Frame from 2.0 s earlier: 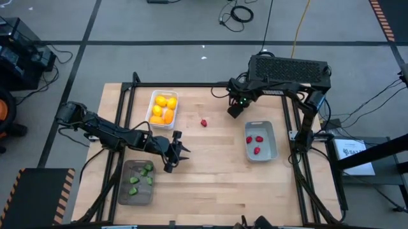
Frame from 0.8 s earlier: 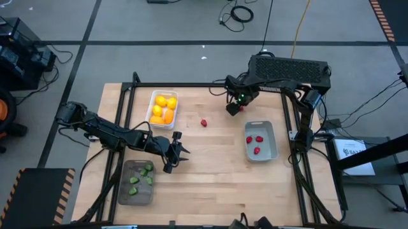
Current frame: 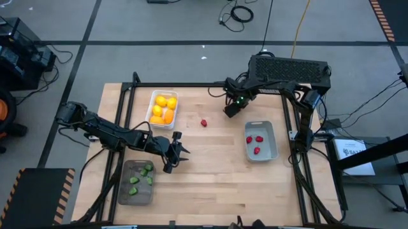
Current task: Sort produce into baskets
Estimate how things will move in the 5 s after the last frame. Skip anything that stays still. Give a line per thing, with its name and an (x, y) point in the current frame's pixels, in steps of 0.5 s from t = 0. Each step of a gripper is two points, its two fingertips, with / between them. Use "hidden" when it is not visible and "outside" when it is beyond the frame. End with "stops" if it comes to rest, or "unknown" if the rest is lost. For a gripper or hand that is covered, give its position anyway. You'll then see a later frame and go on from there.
robot's left gripper: (190, 153)/(188, 159) (191, 153)/(189, 159) (193, 154)/(191, 160) (193, 154)/(191, 160) (192, 154)/(190, 160) (186, 149)/(184, 155) (179, 143)/(178, 149) (179, 144)/(178, 150) (179, 145)/(178, 151) stops
robot's right gripper: (236, 111)/(238, 109) (235, 117)/(236, 116) (248, 137)/(249, 134) (254, 135)/(256, 132) (253, 135)/(257, 129) (208, 124)/(213, 120) (197, 124)/(202, 121) (201, 123)/(206, 120) (202, 127)/(205, 125) (220, 125)/(222, 124) (255, 130)/(257, 128)

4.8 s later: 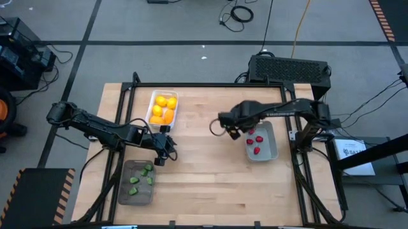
red strawberry: hidden (262, 138) (267, 147) stops
robot's left gripper: (177, 145)/(176, 151) (178, 150)/(177, 156) (177, 154)/(176, 160) (161, 141)/(160, 148) (161, 134)/(161, 140) (157, 125)/(158, 131) (160, 126)/(161, 130) (160, 128)/(161, 132) stops
robot's right gripper: (246, 125)/(248, 124) (260, 137)/(264, 134) (251, 134)/(257, 128) (220, 138)/(222, 129) (237, 129)/(238, 127) (249, 124)/(249, 124) stops

